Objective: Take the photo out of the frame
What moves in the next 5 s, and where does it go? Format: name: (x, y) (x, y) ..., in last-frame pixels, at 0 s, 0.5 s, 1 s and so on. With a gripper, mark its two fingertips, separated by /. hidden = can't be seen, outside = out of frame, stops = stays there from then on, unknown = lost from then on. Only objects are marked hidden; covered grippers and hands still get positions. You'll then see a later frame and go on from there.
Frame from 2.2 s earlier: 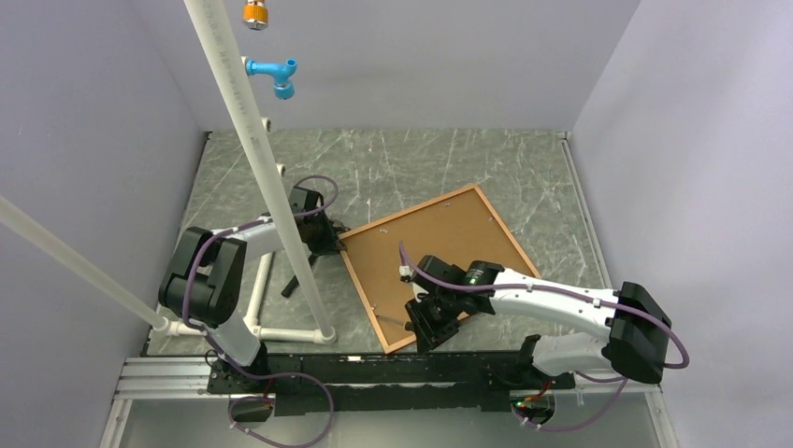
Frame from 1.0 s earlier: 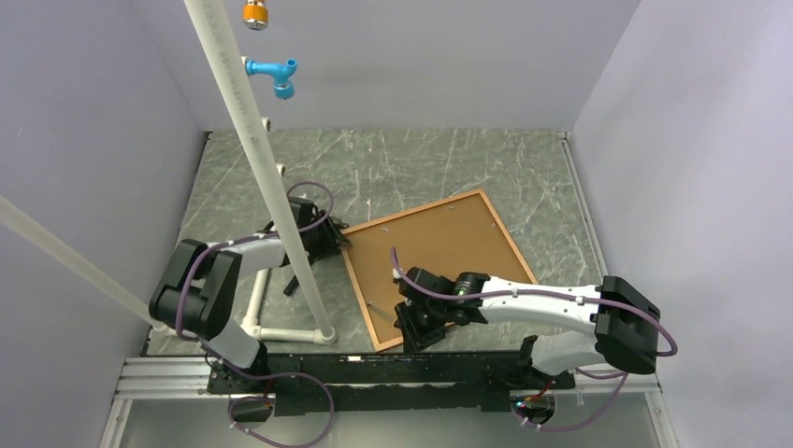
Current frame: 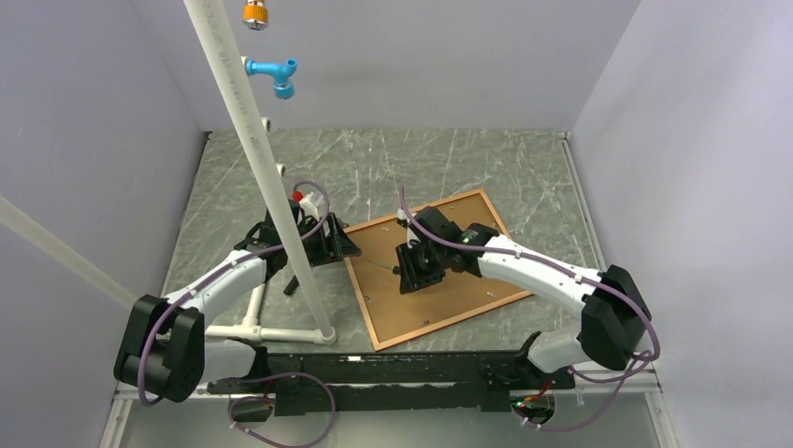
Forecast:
black and yellow screwdriver: (403, 271) (404, 314) (409, 297) (460, 251) (500, 245) (519, 243) (517, 245) (511, 243) (484, 233) (434, 243) (370, 274)
robot's left gripper: (343, 257)/(360, 251) (344, 277)/(362, 269) (347, 277)/(364, 269) (353, 272)/(366, 266) (357, 269)/(362, 267) (357, 269)/(361, 267) (357, 269)/(361, 267) (357, 269)/(361, 267) (355, 269)/(360, 267) (328, 261)/(347, 254) (294, 272)/(319, 263)
robot's right gripper: (402, 292)/(411, 288) (407, 335)/(416, 330) (404, 328)/(413, 324) (457, 265)/(468, 266) (502, 248)/(512, 252) (497, 258)/(506, 263) (499, 259)/(508, 264) (491, 257)/(500, 262) (474, 241)/(483, 244) (423, 260)/(433, 260) (360, 294)/(368, 290)

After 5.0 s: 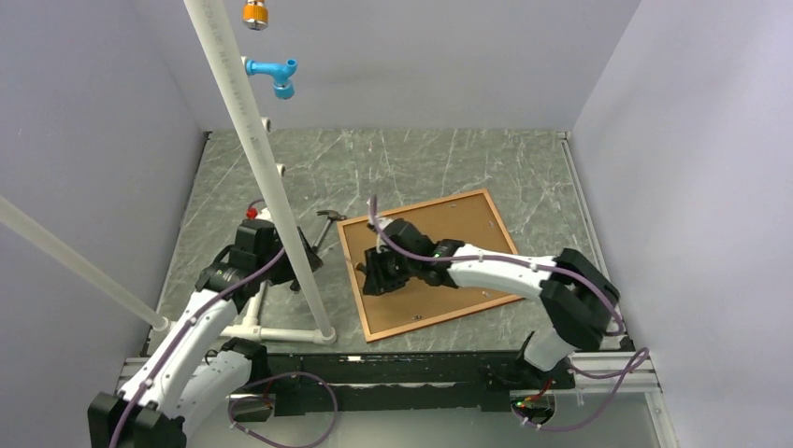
red-brown wooden picture frame: (432, 260) (432, 260) (432, 260) (432, 260) (432, 260) (432, 260) (432, 260) (432, 260) (432, 260) (438, 261) (461, 260)
brown backing board: (432, 260) (432, 260) (432, 260) (432, 260) (432, 260) (432, 260) (432, 260) (432, 260) (432, 260) (438, 261) (461, 260)
black and yellow screwdriver: (372, 274) (332, 285) (310, 299) (313, 318) stops
robot's left gripper: (296, 270)/(321, 262) (280, 281)/(306, 271) (276, 271)/(302, 260) (278, 271)/(304, 260) (296, 278)/(322, 269) (327, 283)/(348, 272) (326, 280)/(348, 269) (325, 283)/(347, 273) (327, 283)/(349, 273) (332, 280)/(353, 267) (343, 274)/(359, 259)
robot's right gripper: (364, 291)/(373, 288) (335, 305)/(341, 299) (324, 320)/(328, 314) (323, 320)/(334, 305) (349, 314)/(366, 300) (383, 334)/(398, 311) (388, 354)/(390, 336) (383, 349)/(386, 328) (380, 338)/(384, 317) (380, 328)/(381, 326) (389, 306)/(389, 304)

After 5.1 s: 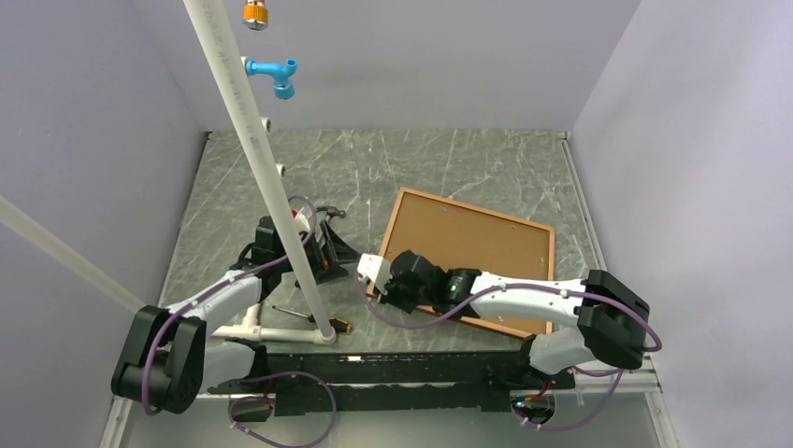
red-brown wooden picture frame: (467, 260) (459, 253) (456, 250) (449, 244) (443, 244) (441, 242) (449, 225) (440, 216) (425, 210) (432, 199) (447, 187)
photo of building and sky: hidden hidden hidden hidden hidden hidden hidden hidden (419, 210) (430, 201) (445, 188)
brown backing board: (467, 260) (459, 253) (456, 250) (449, 244) (443, 244) (441, 242) (449, 225) hidden hidden hidden hidden
robot's left gripper: (348, 272)/(363, 258) (372, 270)/(378, 261) (370, 269)/(372, 266) (364, 255)/(366, 252) (355, 253)/(358, 249) (352, 251)/(355, 247) (334, 247)/(348, 229) (304, 259)/(325, 242) (303, 263)/(325, 247) stops
robot's right gripper: (386, 296)/(387, 294) (376, 282)/(376, 280) (374, 297)/(395, 263) (393, 297)/(422, 270) (412, 279)/(433, 262) (425, 273)/(430, 267) (433, 262)/(437, 255) (437, 210)/(444, 204) (405, 188)/(413, 182) (409, 163)/(417, 159) (427, 132)/(434, 130)

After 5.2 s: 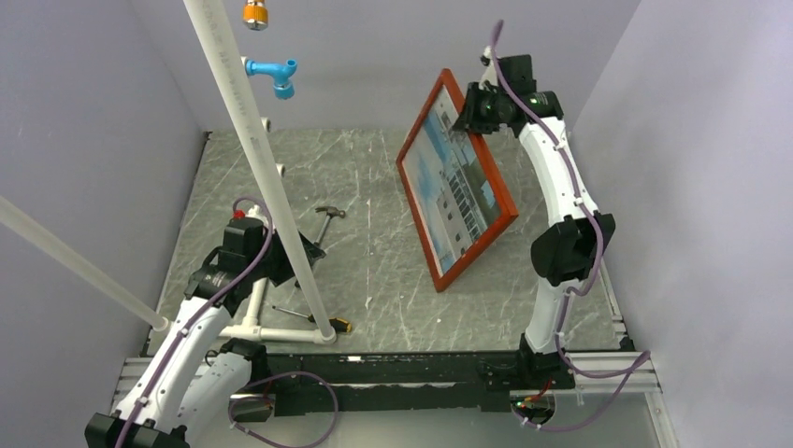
red-brown wooden picture frame: (455, 181) (436, 198) (416, 214) (407, 221) (405, 225) (405, 226) (405, 226) (405, 226) (404, 225) (416, 219) (456, 216)
photo of building and sky: (452, 182) (434, 200) (413, 216) (405, 222) (401, 228) stops
robot's left gripper: (302, 267)/(323, 252) (302, 267)/(323, 253) (303, 270)/(323, 255) (303, 274)/(323, 260) (304, 276)/(325, 261) (307, 274)/(330, 261) (296, 278)/(320, 264) stops
robot's right gripper: (453, 130)/(459, 131) (459, 158)/(464, 161) (448, 177)/(451, 181) (445, 194)/(449, 198) (447, 193)/(463, 203) (417, 212)/(449, 213) (334, 236)/(365, 240) (341, 253)/(355, 253) (342, 252)/(348, 252) (344, 238)/(351, 238) (405, 235)/(411, 235)

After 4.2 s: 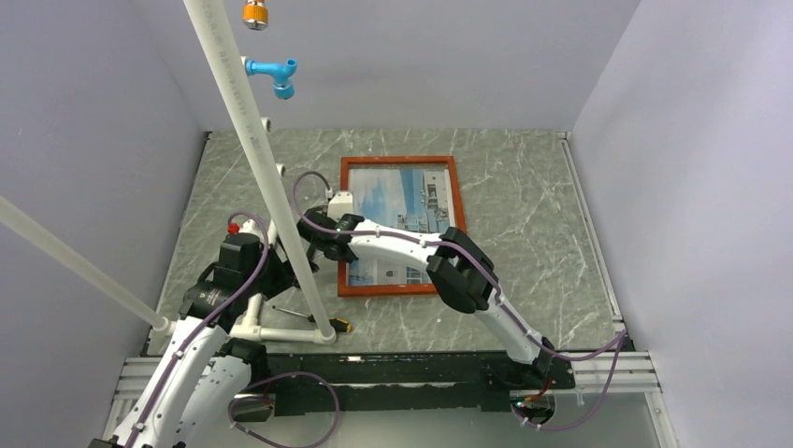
red-brown wooden picture frame: (403, 224) (428, 215) (487, 217) (519, 217) (531, 217) (535, 224) stops
robot's left gripper: (292, 281)/(316, 266) (292, 281)/(316, 266) (294, 283)/(317, 268) (296, 282)/(319, 268) (296, 283)/(320, 268) (299, 281)/(324, 267) (317, 281)/(340, 269) (330, 285)/(355, 275) (340, 289)/(365, 279) (341, 285)/(365, 275) (346, 279)/(363, 271)
robot's right gripper: (341, 249)/(348, 249) (361, 229)/(368, 229) (430, 240)/(436, 240) (461, 235)/(468, 235) (470, 238)/(477, 237) (460, 239)/(491, 236) (436, 262)/(465, 263) (423, 267)/(445, 268) (424, 273)/(446, 274) stops

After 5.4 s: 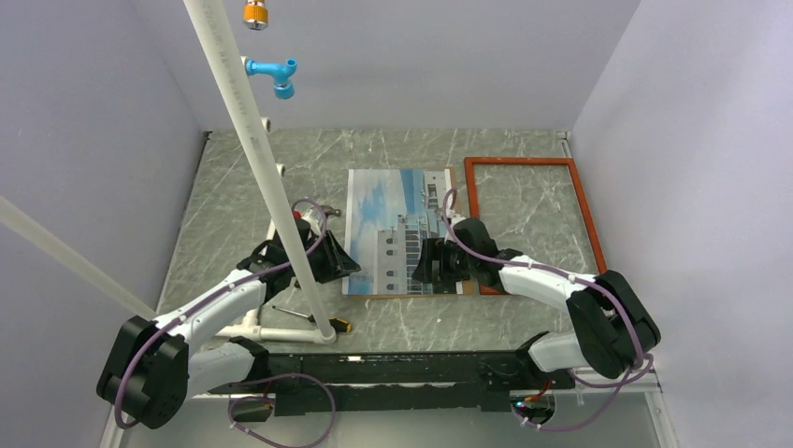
robot's left gripper: (351, 271)/(359, 267) (355, 269)/(356, 268) (355, 269)/(356, 268) (355, 269)/(356, 268) (354, 269)/(358, 267) (328, 274)/(347, 259) (323, 294)/(336, 282) (338, 291)/(350, 280) (352, 283)/(360, 277) (358, 273)/(361, 270) (356, 270)/(356, 270)
robot's right gripper: (413, 277)/(438, 275) (390, 289)/(418, 267) (382, 290)/(399, 267) (381, 276)/(387, 267) (383, 273)/(383, 273) (384, 267)/(384, 266) stops

